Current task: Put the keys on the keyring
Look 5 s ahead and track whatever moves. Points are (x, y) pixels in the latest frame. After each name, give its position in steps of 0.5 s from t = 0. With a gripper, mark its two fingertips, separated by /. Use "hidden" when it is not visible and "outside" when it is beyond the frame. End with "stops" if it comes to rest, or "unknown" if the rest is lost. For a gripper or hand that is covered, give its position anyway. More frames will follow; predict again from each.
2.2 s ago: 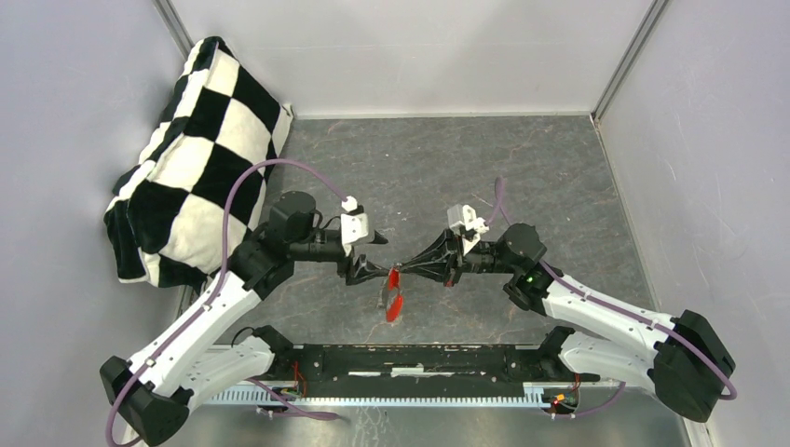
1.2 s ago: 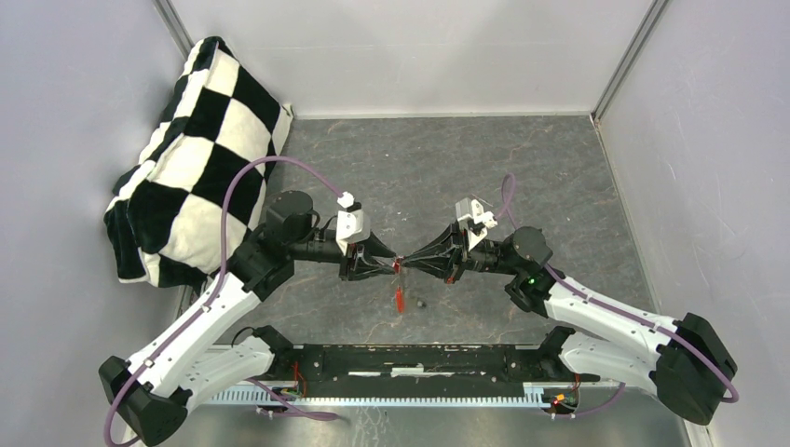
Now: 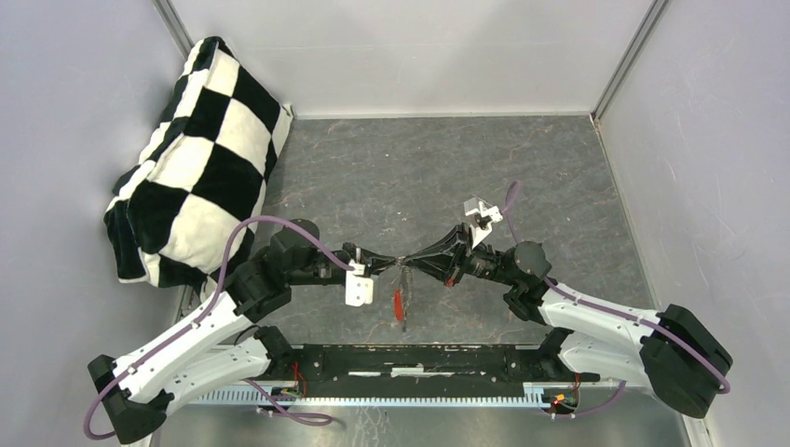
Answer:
metal keyring holder with red handle: (400, 294) (402, 271) (399, 287) (401, 295) (398, 296) (397, 300) (396, 297) stops
key with black tag: (404, 322) (400, 286) (402, 296) (409, 310) (404, 306) (406, 317) (404, 310) (404, 301) stops
robot's right gripper: (404, 257)/(404, 257) (408, 248)/(408, 248) (402, 262)/(402, 262) (402, 265)/(402, 265) (400, 260)/(400, 250) (401, 270)/(400, 258) stops

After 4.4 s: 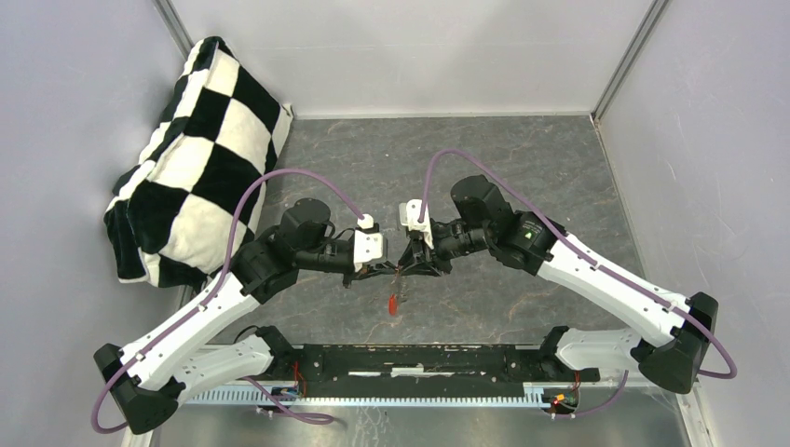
robot's right gripper: (400, 271)/(399, 264) (397, 268)/(397, 268) (403, 262)/(403, 262) (401, 265)/(401, 265) (406, 261)/(406, 261) (405, 260)/(405, 260) (403, 262)/(403, 262) (397, 254)/(398, 241) (394, 270)/(394, 260) (393, 272)/(393, 265) (392, 264)/(392, 264)

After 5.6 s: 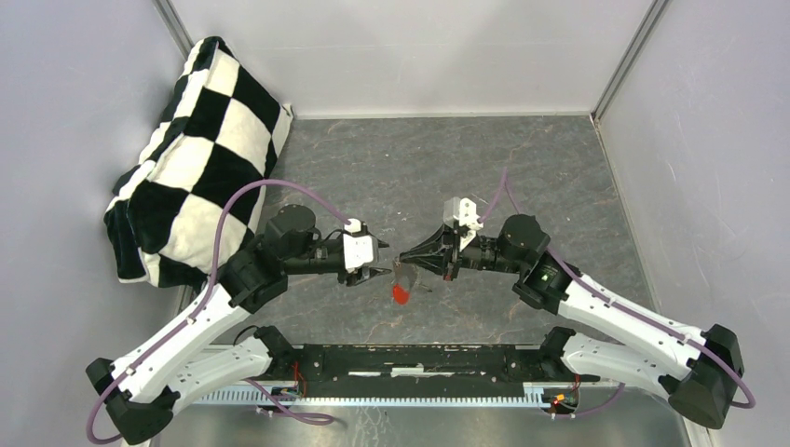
key with black tag: (425, 289) (406, 300) (383, 289) (388, 288) (386, 287) (389, 293) (398, 290) (413, 306) (401, 295) (419, 288) (419, 286)
robot's left gripper: (389, 247)/(392, 269) (396, 259)/(396, 263) (405, 261)/(405, 263) (402, 263)/(402, 263) (398, 268)/(398, 268) (397, 267)/(397, 267) (397, 266)/(397, 266) (396, 257)/(397, 272) (394, 263)/(395, 279) (404, 267)/(404, 273) (406, 270)/(406, 270)
robot's right gripper: (400, 257)/(400, 257) (399, 256)/(399, 256) (405, 257)/(405, 257) (401, 257)/(403, 245) (399, 263)/(399, 251) (402, 273)/(400, 260) (397, 266)/(397, 263) (397, 264)/(397, 264) (407, 263)/(407, 263) stops

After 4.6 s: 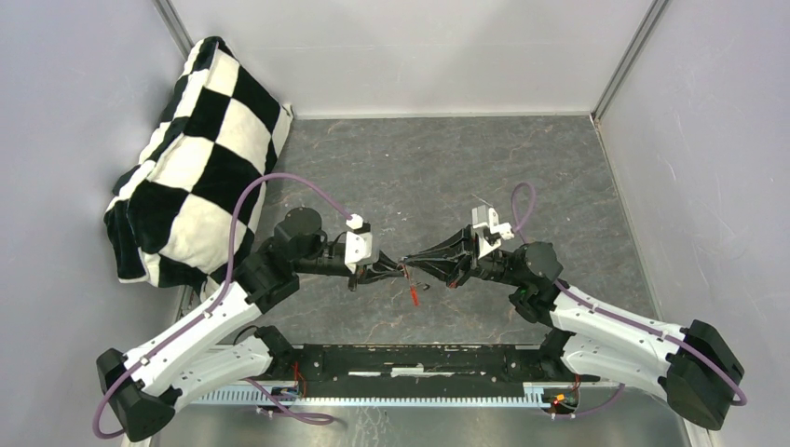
metal keyring holder with red handle: (411, 284) (418, 277) (410, 283) (406, 291) (402, 296) (398, 288) (397, 268) (397, 253) (396, 262) (415, 253) (428, 275)
key with red tag: (406, 269) (409, 269) (404, 266) (399, 273) (395, 280) (393, 285) (392, 278) (400, 258) (409, 251) (387, 244) (387, 283)
key with black tag: (425, 286) (416, 285) (399, 295) (413, 304) (412, 315) (373, 321) (368, 294) (370, 274) (377, 280) (420, 274) (456, 297)
robot's left gripper: (405, 271)/(405, 272) (406, 270)/(406, 270) (403, 263)/(403, 264) (388, 238)/(397, 276) (407, 271)/(402, 310) (404, 286)/(404, 293) (409, 256)/(409, 262) (411, 239)/(412, 245) (407, 233)/(410, 254) (367, 214)/(381, 253) (328, 220)/(351, 251)
robot's right gripper: (404, 258)/(404, 258) (404, 259)/(404, 259) (403, 258)/(403, 258) (404, 259)/(404, 259) (394, 267)/(394, 267) (393, 272)/(392, 252) (414, 283)/(420, 252) (407, 276)/(409, 248) (403, 258)/(403, 258) (416, 250)/(416, 250) (435, 272)/(435, 272)

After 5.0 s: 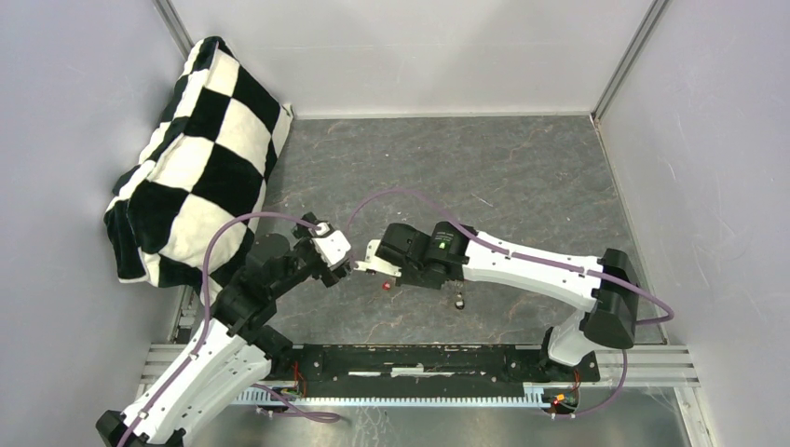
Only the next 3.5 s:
metal keyring holder with red handle: (430, 277) (431, 275) (432, 263) (431, 248) (430, 236) stops
key with red tag: (388, 286) (399, 289) (404, 280) (401, 266) (399, 253) stops
key with black tag: (459, 299) (460, 290) (458, 288) (456, 274) (454, 262) stops
robot's left gripper: (329, 223)/(351, 254) (320, 236)/(342, 263) (315, 224)/(341, 244) (321, 222)/(346, 241) (326, 221)/(350, 239) (302, 217)/(329, 226) (291, 212)/(320, 217) (287, 205)/(317, 210)
robot's right gripper: (433, 273)/(433, 273) (425, 276)/(425, 269) (435, 266)/(437, 247) (434, 240)/(445, 208) (436, 214)/(456, 187) (525, 214)/(561, 212) (541, 225)/(577, 229) (537, 223)/(573, 227)

